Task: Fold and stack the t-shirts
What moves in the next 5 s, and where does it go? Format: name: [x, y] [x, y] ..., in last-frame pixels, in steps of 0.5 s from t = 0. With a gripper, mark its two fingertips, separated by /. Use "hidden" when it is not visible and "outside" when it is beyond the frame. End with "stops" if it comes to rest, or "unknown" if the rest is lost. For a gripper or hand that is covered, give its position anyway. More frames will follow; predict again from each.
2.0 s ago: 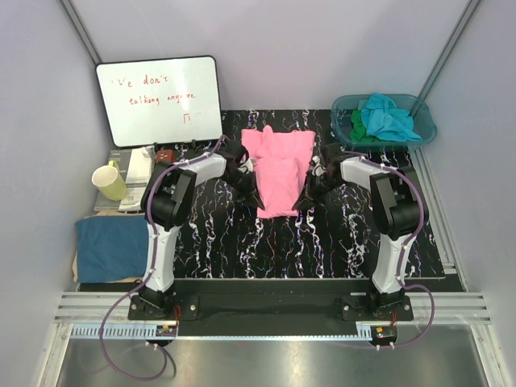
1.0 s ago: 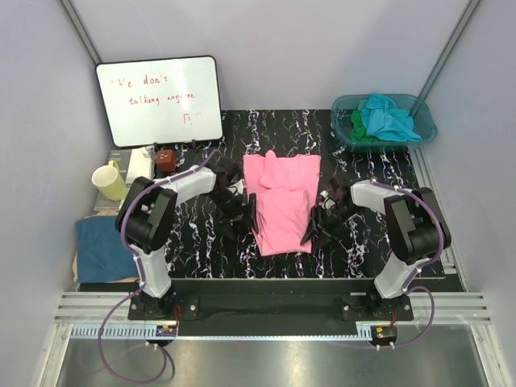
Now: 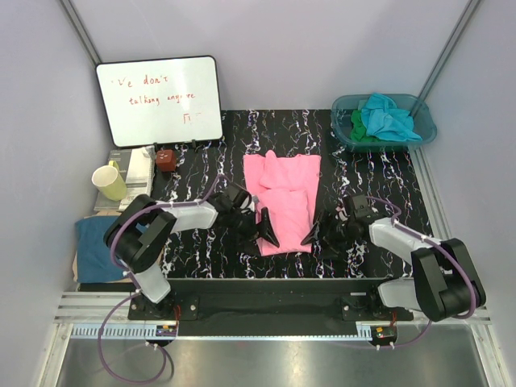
pink t-shirt: [282, 202] [283, 201] [289, 192] [281, 186] [281, 182] [281, 179] [281, 178] [281, 176] [278, 173] stops
robot's left gripper: [260, 254]/[278, 245] [270, 253]/[270, 253] [271, 226]/[271, 226] [271, 181]/[271, 181] [263, 169]/[276, 162] [255, 166]/[273, 156] [254, 161]/[272, 153] [262, 160]/[262, 160] [252, 154]/[252, 154] [242, 162]/[260, 151] [256, 142]/[256, 142]
robot's right gripper: [303, 243]/[318, 255] [305, 245]/[305, 245] [304, 223]/[304, 223] [294, 181]/[294, 181] [293, 162]/[295, 163] [290, 142]/[308, 151] [287, 152]/[304, 162] [293, 159]/[295, 160] [303, 158]/[303, 158] [303, 150]/[312, 156] [272, 139]/[272, 139]

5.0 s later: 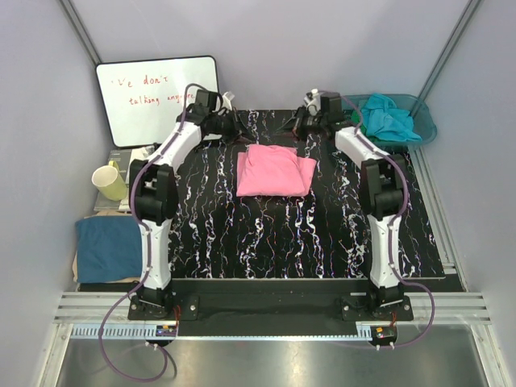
pink t-shirt: [275, 171] [275, 171] [275, 171] [275, 171] [275, 171] [276, 170] [266, 174] [239, 192] [206, 213] [175, 224] [158, 230]
robot's left gripper: [255, 140]/[255, 140] [262, 169]/[262, 169] [259, 172]/[259, 172] [222, 171]/[237, 157] [226, 185]/[242, 171] [250, 180]/[257, 175] [249, 178]/[250, 177] [218, 187]/[219, 187] [184, 214]/[184, 214] [152, 228]/[153, 228] [137, 236]/[137, 236]
robot's right gripper: [274, 135]/[274, 135] [265, 158]/[265, 158] [275, 162]/[275, 162] [276, 160]/[276, 160] [277, 160]/[277, 160] [277, 160]/[277, 160] [276, 158]/[280, 162] [278, 126]/[293, 134] [280, 133]/[296, 141] [281, 147]/[298, 156] [281, 147]/[299, 156]

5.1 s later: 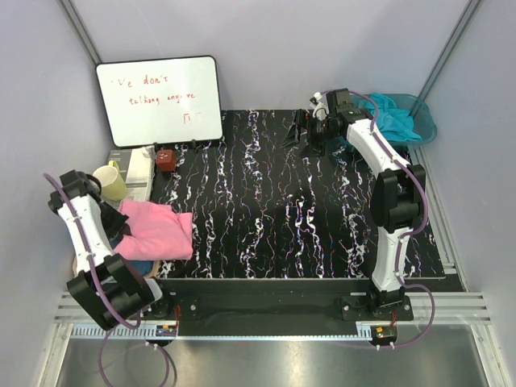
pink t-shirt: [154, 231] [134, 229] [126, 234] [118, 238] [116, 241] [114, 245] [113, 247] [115, 244] [118, 238] stops
robot's left gripper: [129, 238]/[129, 238] [101, 234]/[101, 233] [91, 248]/[91, 248] [78, 264]/[88, 249] [92, 247]/[103, 217] [157, 193]/[157, 193] [179, 220]/[179, 220] [178, 222]/[178, 222] [168, 211]/[168, 211] [157, 187]/[157, 187] [176, 167]/[177, 167]
robot's right gripper: [281, 147]/[298, 156] [281, 151]/[298, 160] [281, 155]/[298, 165] [281, 156]/[297, 166] [281, 158]/[297, 169] [282, 163]/[298, 173] [282, 167]/[299, 178] stops

